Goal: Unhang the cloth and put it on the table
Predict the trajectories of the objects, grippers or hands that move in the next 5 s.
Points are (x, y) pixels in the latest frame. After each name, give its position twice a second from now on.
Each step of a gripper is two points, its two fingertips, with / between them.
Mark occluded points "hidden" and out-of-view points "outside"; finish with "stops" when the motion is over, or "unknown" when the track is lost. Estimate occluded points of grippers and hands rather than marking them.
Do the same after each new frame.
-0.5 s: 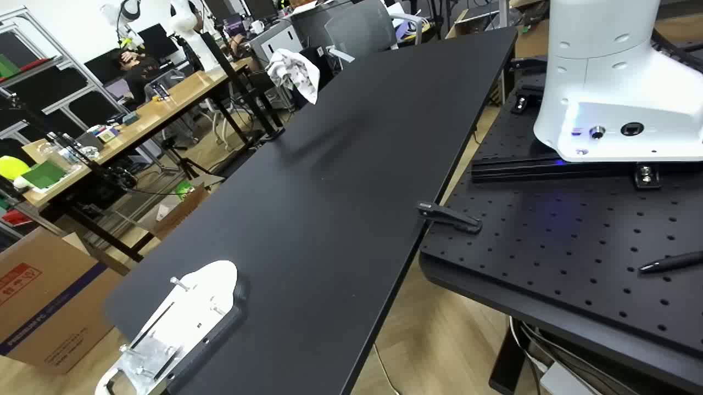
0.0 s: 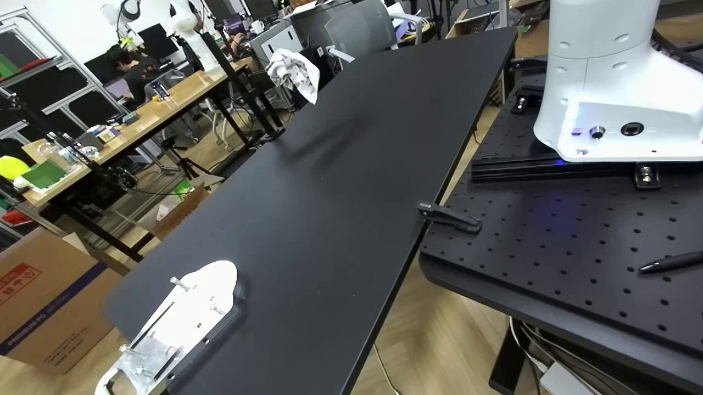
black robot gripper: outside outside outside outside outside (280, 40)/(300, 23) (285, 52)/(295, 40) (289, 52)/(293, 48) (284, 50)/(289, 47) (279, 47)/(284, 44) (269, 38)/(273, 35)

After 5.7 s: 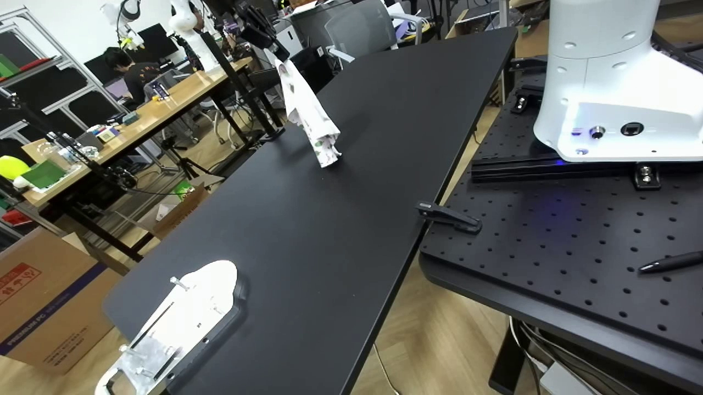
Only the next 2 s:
white cloth: (308, 112) (333, 125) (335, 135) (334, 141) (335, 144)
black robot gripper: (282, 60)/(288, 56) (311, 83)/(317, 78) (318, 101)/(323, 94) (318, 110)/(323, 101) (314, 113)/(319, 108)

